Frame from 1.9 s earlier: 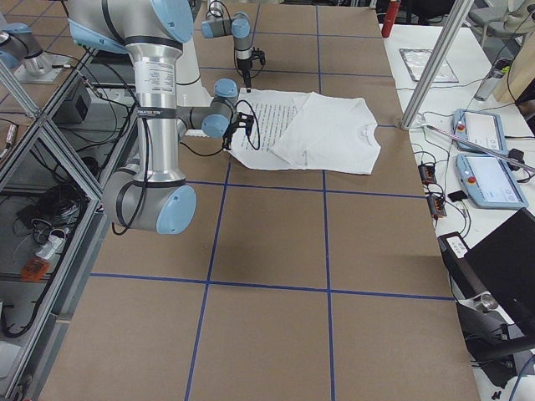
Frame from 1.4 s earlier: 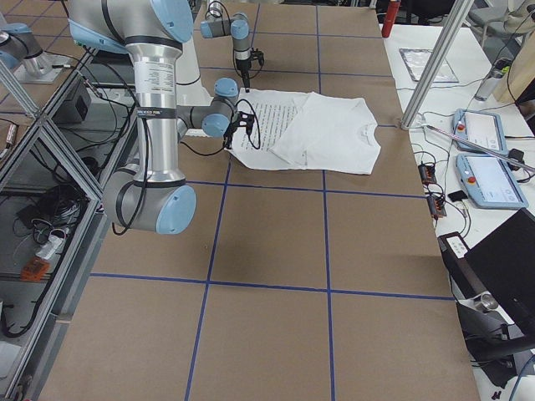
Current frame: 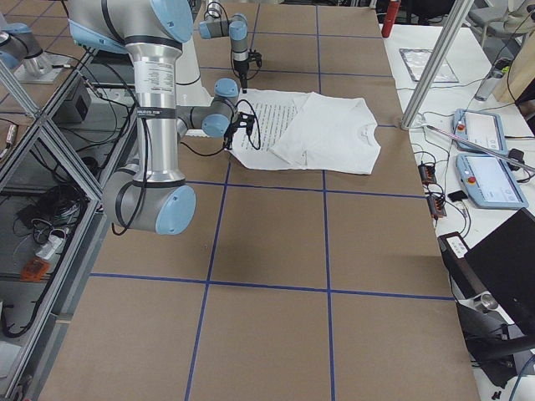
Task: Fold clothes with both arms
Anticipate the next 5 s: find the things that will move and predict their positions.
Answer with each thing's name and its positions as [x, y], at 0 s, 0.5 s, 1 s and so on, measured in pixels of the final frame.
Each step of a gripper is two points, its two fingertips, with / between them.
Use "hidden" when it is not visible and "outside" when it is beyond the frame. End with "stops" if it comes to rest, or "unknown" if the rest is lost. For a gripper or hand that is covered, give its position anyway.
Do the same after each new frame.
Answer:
white printed T-shirt: [304, 132] [304, 132] [304, 131] [300, 128] [292, 123] [284, 118] [284, 117] [286, 117] [288, 117] [293, 116] [295, 115]
robot's left gripper: [244, 87]/[245, 93] [244, 88]/[244, 93] [243, 89]/[244, 91] [242, 83]/[242, 83] [236, 71]/[236, 71] [223, 60]/[223, 61] [212, 57]/[213, 57] [223, 58]/[223, 59] [245, 53]/[245, 54] [259, 53]/[259, 54] [272, 59]/[272, 59]
robot's right gripper: [230, 148]/[229, 149] [230, 148]/[230, 149] [230, 149]/[229, 150] [230, 146]/[230, 146] [227, 133]/[227, 134] [216, 124]/[216, 125] [210, 118]/[210, 119] [225, 119]/[225, 120] [243, 118]/[243, 118] [260, 119]/[260, 120] [273, 116]/[273, 116]

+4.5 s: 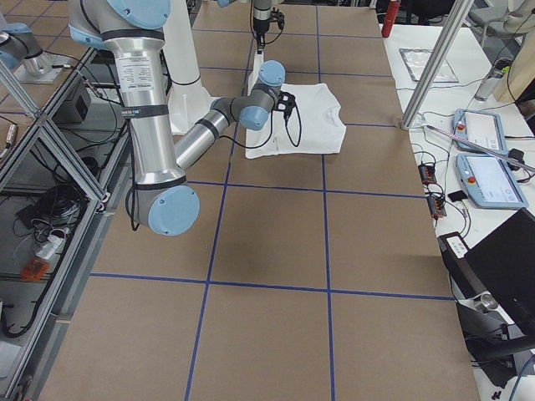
white printed T-shirt: [293, 116] [295, 116] [298, 115] [300, 114] [302, 114] [304, 115] stops
robot's left gripper: [259, 53]/[259, 54] [271, 59]/[271, 59] [283, 55]/[283, 55] [293, 55]/[293, 56] [304, 61]/[304, 62] [312, 66]/[312, 66] [315, 69]/[315, 69] stops
robot's right gripper: [260, 119]/[259, 120] [273, 116]/[272, 116] [289, 114]/[288, 114] [306, 112]/[305, 113] [319, 114]/[318, 115] [327, 119]/[326, 120] [331, 125]/[331, 126] [333, 128]/[332, 129] stops

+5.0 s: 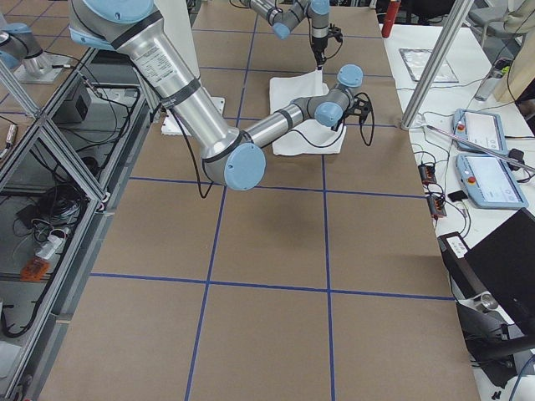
white printed T-shirt: [306, 117] [306, 118] [306, 118] [306, 119] [306, 119] [306, 119] [306, 119] [306, 119] [305, 120] [296, 126] [280, 135]
robot's right gripper: [336, 128]/[335, 129] [335, 129]/[334, 130] [333, 126]/[330, 134] [325, 127]/[321, 145] [302, 135]/[298, 153] [283, 137]/[279, 153] [276, 140]/[272, 155] [275, 146]/[272, 156] [273, 153]/[273, 153] [273, 158]/[273, 158] [252, 167]/[252, 167]

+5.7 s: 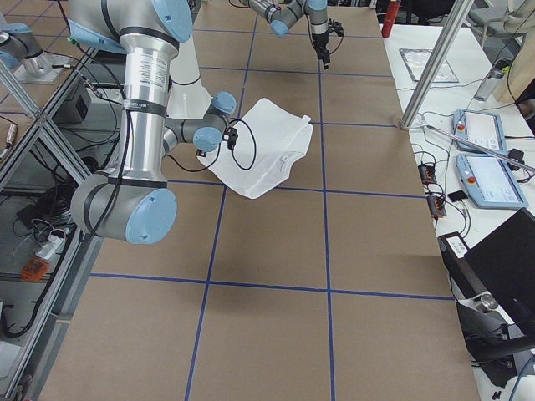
robot's left gripper: [320, 60]/[326, 69] [318, 62]/[324, 71] [301, 72]/[305, 80] [272, 81]/[276, 89] [252, 94]/[256, 103] [253, 99]/[258, 108] [257, 101]/[261, 107] [262, 101]/[265, 107] [262, 103]/[265, 108] [262, 106]/[263, 107] [269, 103]/[270, 104]
robot's right gripper: [199, 154]/[199, 155] [196, 139]/[195, 147] [228, 120]/[225, 138] [257, 115]/[254, 134] [268, 111]/[266, 131] [269, 109]/[267, 129] [269, 109]/[267, 130] stops

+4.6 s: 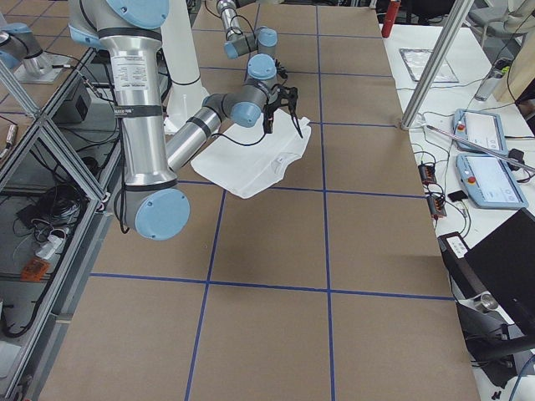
white printed T-shirt: [252, 149] [260, 143] [276, 136] [290, 130] [300, 129] [306, 129] stops
robot's left gripper: [262, 106]/[263, 107] [274, 101]/[275, 102] [297, 94]/[297, 94] [320, 91]/[320, 92] [339, 99]/[339, 99] [348, 103]/[349, 103] [350, 102]/[351, 103] [353, 93]/[357, 98] [348, 81]/[353, 86] [326, 65]/[329, 70] [316, 60]/[319, 65]
robot's right gripper: [273, 111]/[270, 131] [273, 112]/[271, 132] [273, 112]/[271, 132] [276, 111]/[274, 132] [277, 111]/[274, 132] [277, 111]/[275, 132] [277, 111]/[275, 132] [277, 110]/[275, 131] [269, 113]/[269, 132] [266, 112]/[268, 126] [259, 121]/[264, 132]

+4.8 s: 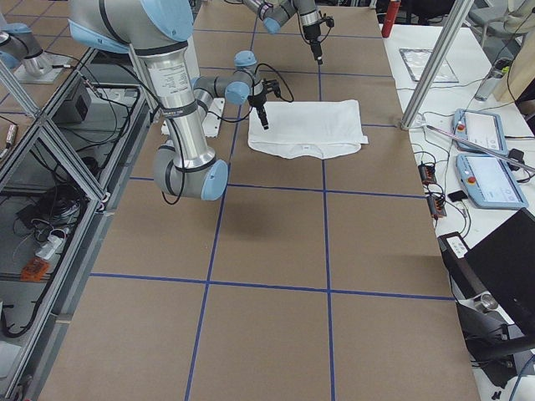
robot's right gripper: [263, 115]/[267, 128] [256, 125]/[262, 135] [253, 130]/[260, 139] [253, 132]/[260, 141] [257, 135]/[264, 143] [261, 144]/[269, 153] [261, 151]/[269, 160] [268, 132]/[277, 141] [264, 129]/[273, 138] [261, 134]/[269, 143] [258, 136]/[266, 145]

